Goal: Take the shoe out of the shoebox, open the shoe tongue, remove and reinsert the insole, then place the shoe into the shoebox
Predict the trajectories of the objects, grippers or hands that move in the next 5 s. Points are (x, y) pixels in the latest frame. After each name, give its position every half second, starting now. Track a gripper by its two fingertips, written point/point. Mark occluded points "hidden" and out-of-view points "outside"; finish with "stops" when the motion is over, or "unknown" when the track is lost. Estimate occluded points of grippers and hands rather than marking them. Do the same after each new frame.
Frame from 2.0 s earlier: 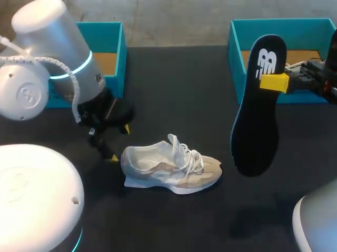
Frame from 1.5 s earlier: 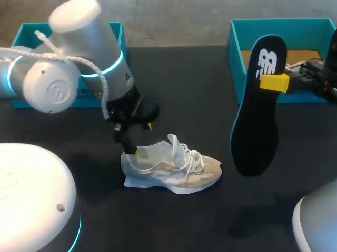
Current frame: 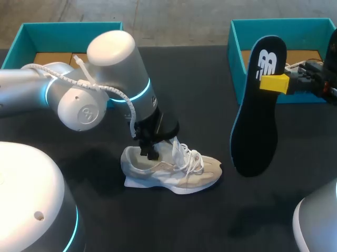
white and beige sneaker: (171, 167) (172, 166) (172, 161) (165, 155) (156, 155) (153, 168) (154, 180) (155, 181) (156, 182) (155, 186) (158, 186)
robot's left gripper: (161, 148)/(158, 160) (161, 152)/(161, 154) (163, 141)/(162, 143) (163, 131)/(161, 132) (161, 133)/(159, 134) (160, 148)/(158, 148) (162, 160)/(160, 160) (165, 158)/(163, 158) (164, 161)/(163, 161) (165, 168)/(164, 168) (172, 168)/(167, 167)

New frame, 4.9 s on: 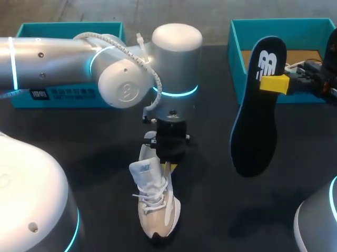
black and blue insole: (259, 109) (259, 109) (259, 109) (259, 109) (259, 109) (259, 109) (259, 109) (259, 109) (269, 99) (257, 88) (243, 78)
robot's left gripper: (169, 168)/(167, 168) (186, 165)/(163, 166) (193, 142)/(163, 150) (185, 119)/(159, 135) (174, 105)/(156, 127) (160, 90)/(154, 116) (154, 81)/(153, 107) stops
robot's right gripper: (260, 83)/(260, 83) (260, 83)/(260, 83) (260, 83)/(260, 83) (260, 83)/(260, 83) (260, 83)/(260, 83) (260, 83)/(260, 83) (260, 83)/(260, 83) (260, 83)/(260, 83) (271, 70)/(271, 70) (265, 55)/(264, 55) (240, 45)/(240, 45)

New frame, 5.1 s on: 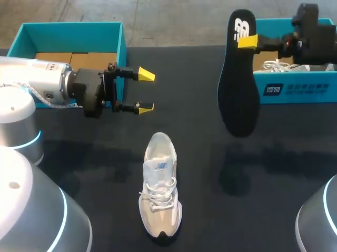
black and blue insole: (240, 77) (236, 80) (226, 77) (218, 73) (207, 77) (197, 83) (192, 83) (185, 82) (182, 84) stops
robot's left gripper: (154, 79)/(153, 105) (154, 79)/(153, 105) (154, 79)/(153, 105) (154, 79)/(153, 105) (154, 79)/(153, 105) (154, 79)/(153, 105) (154, 79)/(153, 105) (154, 79)/(153, 105) (154, 79)/(153, 105) (159, 77)/(159, 101) (170, 78)/(170, 91)
robot's right gripper: (238, 43)/(238, 44) (236, 42)/(236, 43) (222, 47)/(221, 47) (211, 40)/(211, 41) (200, 45)/(200, 45) (189, 56)/(189, 57) (191, 54)/(191, 55) (185, 54)/(185, 55) (182, 56)/(182, 57) stops

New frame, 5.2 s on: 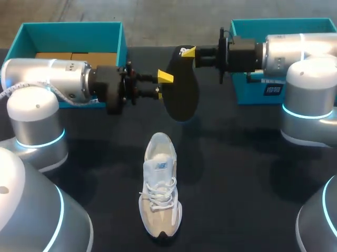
black and blue insole: (181, 85) (181, 85) (181, 85) (179, 84) (176, 84) (163, 85) (146, 85) (145, 81) (147, 79) (147, 77) (147, 80)
robot's left gripper: (173, 80)/(173, 89) (175, 80)/(175, 89) (177, 82)/(177, 87) (177, 85)/(177, 86) (174, 83)/(174, 85) (156, 86)/(156, 87) (140, 83)/(140, 85) (139, 77)/(139, 80) (140, 75)/(140, 78) (139, 71)/(139, 72) (143, 76)/(143, 76)
robot's right gripper: (182, 56)/(182, 57) (182, 56)/(182, 57) (182, 56)/(182, 57) (182, 56)/(182, 57) (184, 42)/(185, 65) (196, 44)/(197, 75) (199, 48)/(200, 79) stops

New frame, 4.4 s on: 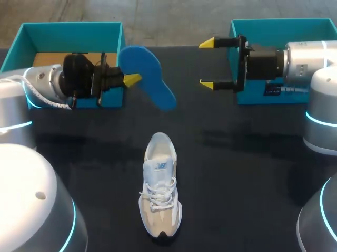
black and blue insole: (147, 76) (147, 79) (146, 82) (146, 84) (145, 86) (144, 85) stops
robot's left gripper: (140, 72)/(140, 74) (143, 74)/(143, 75) (138, 68)/(138, 68) (140, 70)/(139, 69) (140, 70)/(139, 69) (136, 68)/(136, 67) stops
robot's right gripper: (199, 48)/(200, 79) (199, 48)/(200, 79) (199, 48)/(200, 79) (199, 48)/(200, 79) (199, 48)/(200, 79) (199, 48)/(200, 79) (199, 48)/(200, 79) (187, 38)/(197, 68) (176, 29)/(196, 57) (161, 27)/(189, 49) (143, 19)/(177, 36)

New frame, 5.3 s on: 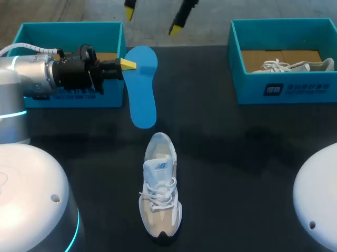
robot's right gripper: (129, 21)/(166, 33) (118, 27)/(156, 32) (112, 28)/(150, 31) (125, 25)/(163, 32) (146, 27)/(182, 39) (160, 27)/(191, 46) (170, 34)/(194, 57) (179, 35)/(194, 60) (184, 40)/(190, 66) (185, 46)/(190, 72) (185, 44)/(190, 70)

